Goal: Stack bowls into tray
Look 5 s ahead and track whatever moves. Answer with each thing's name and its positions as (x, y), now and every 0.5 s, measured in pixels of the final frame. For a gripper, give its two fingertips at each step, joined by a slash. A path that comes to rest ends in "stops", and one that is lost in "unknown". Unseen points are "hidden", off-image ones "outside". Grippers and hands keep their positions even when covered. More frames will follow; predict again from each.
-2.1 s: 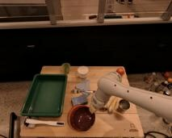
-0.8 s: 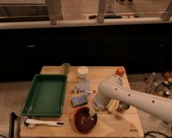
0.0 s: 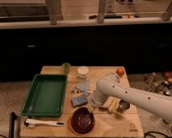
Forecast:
dark maroon bowl: (83, 120) (81, 120) (80, 120) (80, 119) (80, 119) (80, 119) (80, 119) (80, 119) (80, 118) (79, 116) (80, 116)
translucent red bowl: (81, 122) (80, 122) (79, 121) (79, 120) (79, 120) (79, 120) (79, 120) (79, 120) (78, 119) (77, 118) (77, 118)
robot's right gripper: (92, 112)/(91, 113) (90, 112)/(89, 113) (91, 112)/(87, 114) (96, 109)/(83, 116) (96, 108)/(81, 117) (96, 109)/(81, 118) (95, 112)/(81, 119) (91, 114)/(82, 119) (87, 116)/(86, 117) (88, 115)/(87, 116) (88, 115)/(87, 116)

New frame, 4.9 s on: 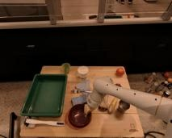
dark maroon bowl: (80, 116) (80, 116) (80, 115) (80, 115) (80, 115) (80, 115) (81, 115) (79, 116) (78, 117) (77, 118) (76, 118)
robot's right gripper: (88, 115)/(87, 115) (88, 114)/(87, 115) (88, 112)/(87, 113) (88, 111)/(87, 112) (91, 110)/(84, 113) (94, 108)/(82, 114) (91, 108)/(83, 112) (90, 111)/(86, 113) (91, 111)/(82, 114) (89, 113)/(85, 114) (91, 113)/(82, 116)

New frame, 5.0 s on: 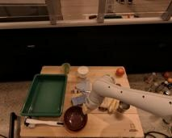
dark maroon bowl: (76, 118) (81, 116) (81, 116) (81, 117) (81, 117) (81, 116) (78, 112) (77, 110) (74, 107) (69, 103) (61, 98)
translucent red bowl: (75, 119) (80, 117) (80, 118) (80, 118) (80, 118) (79, 118) (76, 114) (75, 112) (73, 109) (67, 105) (60, 100)
robot's right gripper: (91, 113)/(82, 116) (96, 110)/(79, 115) (97, 110)/(80, 113) (96, 111)/(81, 113) (93, 113)/(79, 114) (88, 114)/(83, 114) (87, 113)/(86, 113) (86, 112)/(85, 112) (84, 108)/(83, 108) (78, 103)/(77, 103) (71, 97)/(70, 97)

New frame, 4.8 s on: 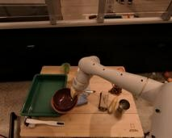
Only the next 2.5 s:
dark maroon bowl: (65, 100) (55, 96) (50, 94) (48, 94) (45, 94) (43, 94)
translucent red bowl: (64, 101) (54, 97) (49, 95) (47, 95) (45, 95) (42, 95)
robot's right gripper: (75, 99)/(74, 99) (65, 95)/(64, 95) (59, 93)/(58, 94) (56, 93)/(55, 93) (53, 93)/(52, 93) (52, 93)/(50, 94)

